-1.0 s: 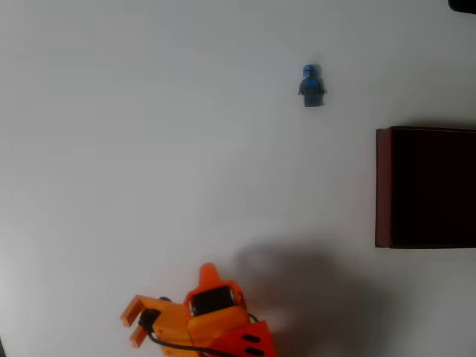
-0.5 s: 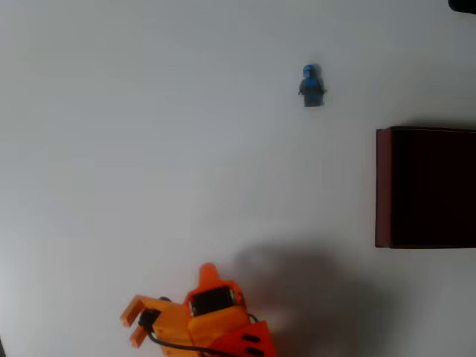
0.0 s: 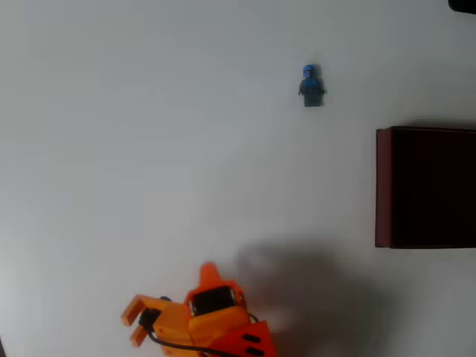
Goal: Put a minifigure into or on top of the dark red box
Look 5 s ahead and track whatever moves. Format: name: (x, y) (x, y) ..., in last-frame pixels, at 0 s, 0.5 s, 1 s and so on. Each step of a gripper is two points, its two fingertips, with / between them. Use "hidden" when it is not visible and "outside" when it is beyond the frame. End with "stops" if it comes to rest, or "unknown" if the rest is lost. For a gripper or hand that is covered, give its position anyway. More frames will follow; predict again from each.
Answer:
gripper: (210, 269)/(210, 268) (195, 261)/(206, 229) (235, 241)/(279, 227) (253, 213)/(299, 207) (280, 172)/(322, 170) (300, 135)/(339, 130) (303, 122)/(341, 118) (304, 111)/(340, 108) (301, 103)/(337, 100) (301, 102)/(310, 102) (328, 127)/(336, 125)

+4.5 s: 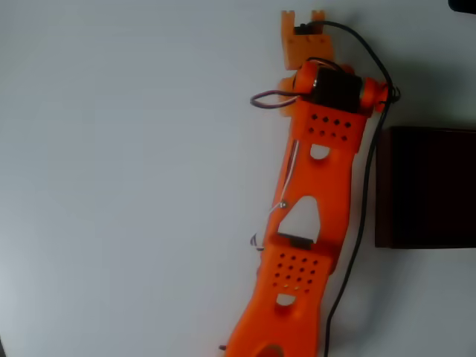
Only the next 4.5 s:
blue and gray minifigure: hidden hidden (473, 210) (461, 209) (441, 207) (433, 206) stops
gripper: (301, 102)/(310, 102) (328, 127)/(336, 125) (474, 230)/outside (447, 224)/(460, 223) (411, 216)/(438, 205) (254, 234)/(256, 232) (190, 260)/(190, 260) (196, 273)/(196, 273) (185, 276)/(185, 276) (166, 286)/(162, 282)

